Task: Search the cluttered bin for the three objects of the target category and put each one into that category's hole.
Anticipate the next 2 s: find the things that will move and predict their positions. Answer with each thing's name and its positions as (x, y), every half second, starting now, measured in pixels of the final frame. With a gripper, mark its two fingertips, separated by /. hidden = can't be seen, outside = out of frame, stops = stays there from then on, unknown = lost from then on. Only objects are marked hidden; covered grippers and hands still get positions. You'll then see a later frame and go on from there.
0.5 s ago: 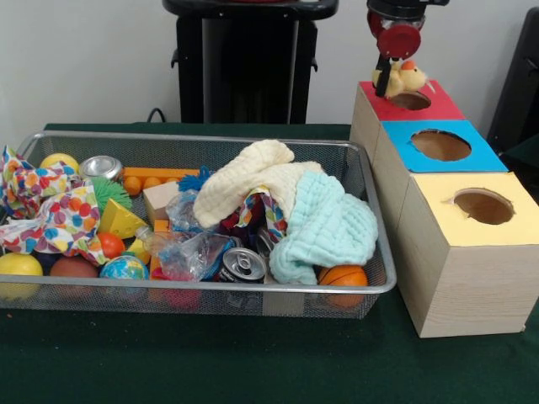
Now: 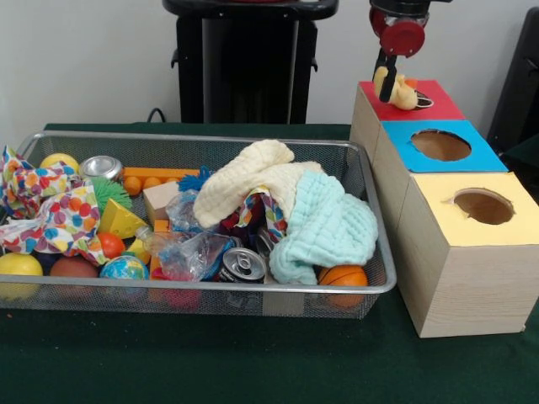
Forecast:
yellow plush duck: (398, 90) (394, 85) (406, 81) (413, 88) (430, 101)
gripper: (382, 95)/(375, 82) (387, 85)/(381, 72) (406, 76)/(398, 62) (405, 91)/(398, 77) (402, 108)/(396, 93)

